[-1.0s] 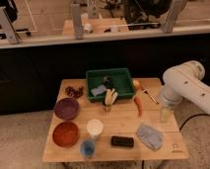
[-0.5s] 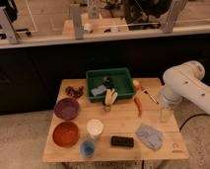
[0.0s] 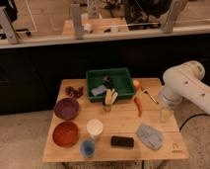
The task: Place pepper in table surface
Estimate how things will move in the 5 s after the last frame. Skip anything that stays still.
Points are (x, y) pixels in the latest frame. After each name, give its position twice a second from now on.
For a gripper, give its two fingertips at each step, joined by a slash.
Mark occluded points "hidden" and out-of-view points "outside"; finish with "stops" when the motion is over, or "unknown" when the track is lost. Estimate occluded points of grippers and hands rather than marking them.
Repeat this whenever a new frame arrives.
robot's right gripper: (161, 123)/(155, 99) (161, 123)/(155, 99) (161, 123)/(155, 99) (163, 116)/(147, 96) (161, 111)/(140, 97) (158, 108)/(137, 97) (156, 106)/(135, 99) (150, 107)/(130, 103) (147, 107)/(127, 105) (142, 109)/(128, 107) (137, 108)/(132, 107)

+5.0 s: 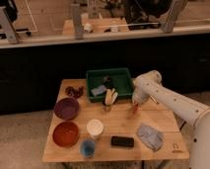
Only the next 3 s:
red chili pepper: (136, 105) (143, 96) (150, 91) (148, 95) (142, 105) (136, 110) (136, 111)
robot's right gripper: (137, 108)/(132, 107) (144, 101)/(138, 101) (152, 94)/(145, 94) (149, 99)/(143, 98) (142, 110)/(136, 108) (143, 114)/(128, 110) (144, 115)/(125, 110)

